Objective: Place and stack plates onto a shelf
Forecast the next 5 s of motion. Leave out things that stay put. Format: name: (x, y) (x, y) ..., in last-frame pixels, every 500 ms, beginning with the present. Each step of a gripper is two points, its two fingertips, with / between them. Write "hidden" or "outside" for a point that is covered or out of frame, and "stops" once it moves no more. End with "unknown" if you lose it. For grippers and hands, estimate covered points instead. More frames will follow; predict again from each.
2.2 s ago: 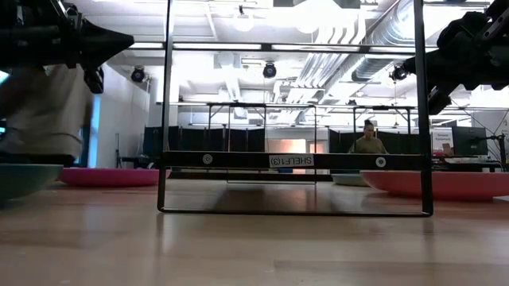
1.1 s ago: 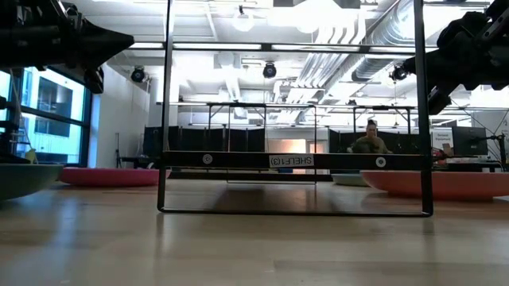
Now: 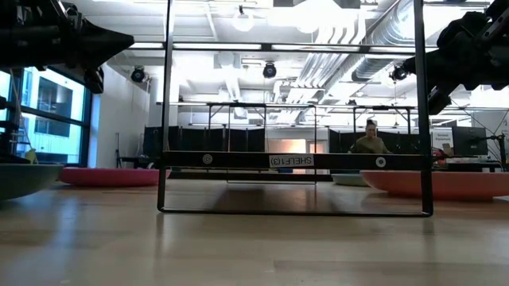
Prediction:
pale green plate: (376, 177) (376, 177) (376, 177) (376, 177) (376, 177) (378, 177) (380, 177) (383, 177) (386, 177) stops
robot's right gripper: (405, 67)/(405, 67) (398, 58)/(398, 58) (391, 32)/(391, 32) (370, 91)/(370, 91) (381, 128)/(390, 132) (400, 166)/(427, 169) (410, 185)/(424, 186) (421, 150)/(421, 150) (428, 157)/(433, 158) (417, 171)/(435, 175) (424, 182)/(431, 183)

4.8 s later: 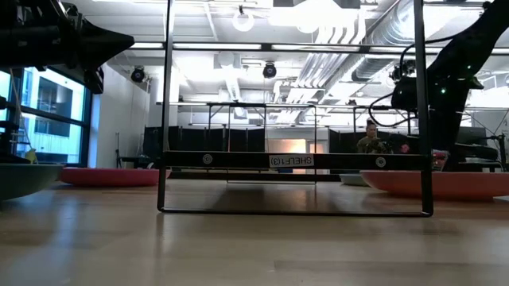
pale green plate: (386, 177) (389, 176) (391, 142) (390, 104) (322, 113) (281, 133) (273, 149) (272, 154) stops
robot's right gripper: (420, 181)/(435, 184) (427, 179)/(427, 179) (426, 128)/(426, 128) (430, 99)/(430, 99) (354, 121)/(354, 121) (322, 137)/(322, 137) (317, 155)/(317, 155) (315, 154)/(319, 156) (333, 134)/(350, 141) (376, 86)/(390, 96) (382, 81)/(387, 96)

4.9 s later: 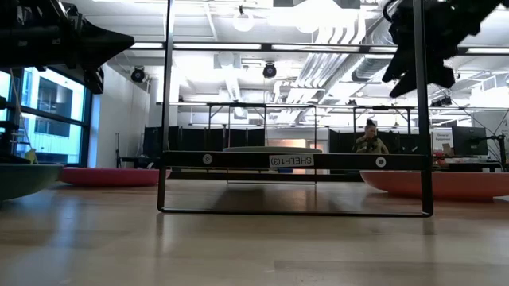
pink plate: (114, 176) (114, 176) (114, 176) (114, 176) (114, 176) (114, 176) (109, 173) (100, 167) (112, 144) (205, 54) (246, 53)
robot's left gripper: (135, 42)/(135, 42) (132, 25)/(132, 25) (126, 6)/(124, 1) (144, 9)/outside (147, 73)/(155, 52) (95, 157)/(110, 148) (109, 159)/(117, 158) (93, 182)/(98, 187) (116, 135)/(116, 135) (191, 26)/(191, 26) (224, 63)/(224, 63)
robot's right gripper: (384, 82)/(391, 95) (355, 9)/(355, 32) (351, 15)/(354, 35) (350, 10)/(353, 31) (350, 11)/(353, 31) (351, 15)/(354, 35) (351, 16)/(354, 36) (352, 23)/(356, 42) (352, 23)/(356, 43) (352, 23)/(356, 43) (353, 27)/(357, 46)

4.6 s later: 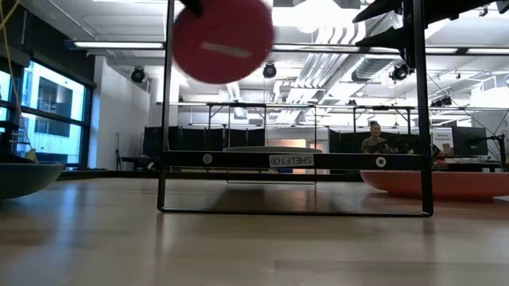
pink plate: (224, 36) (252, 58) (280, 79) (288, 97) (285, 119) (292, 133) stops
robot's left gripper: (203, 18)/(203, 18) (224, 69)/(224, 69) (232, 72)/(232, 72) (214, 95)/(214, 95) (211, 107)/(207, 109) (213, 105)/(201, 108) (174, 85)/(157, 84) (199, 4)/outside (191, 8)/outside stops
robot's right gripper: (352, 23)/(356, 43) (354, 30)/(358, 49) (355, 34)/(360, 53) (355, 36)/(360, 54) (355, 37)/(360, 55) (355, 37)/(360, 55) (355, 37)/(360, 55) (355, 36)/(360, 55) (355, 36)/(360, 55) (447, 50)/(458, 77) outside

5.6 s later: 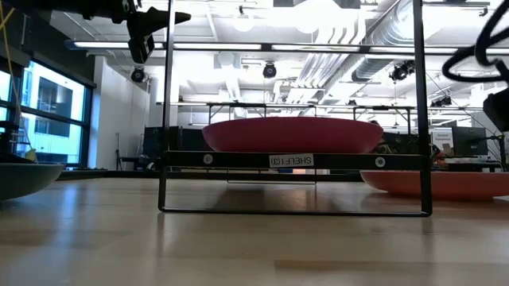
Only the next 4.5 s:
beige plate: hidden hidden hidden (320, 6) (290, 87) (270, 120) hidden hidden hidden hidden
robot's left gripper: (191, 16)/outside (190, 18)/(189, 1) (190, 19)/(189, 2) (191, 20)/(190, 4) outside (191, 2)/outside (191, 2)/outside (191, 2)/outside (191, 2)/outside (190, 7)/outside
robot's right gripper: outside outside outside (370, 18)/(370, 18) (332, 108)/(332, 108) (311, 135)/(311, 135) (309, 136)/(312, 138) (310, 130)/(323, 141) (351, 62)/(358, 77) (365, 58)/(368, 71)

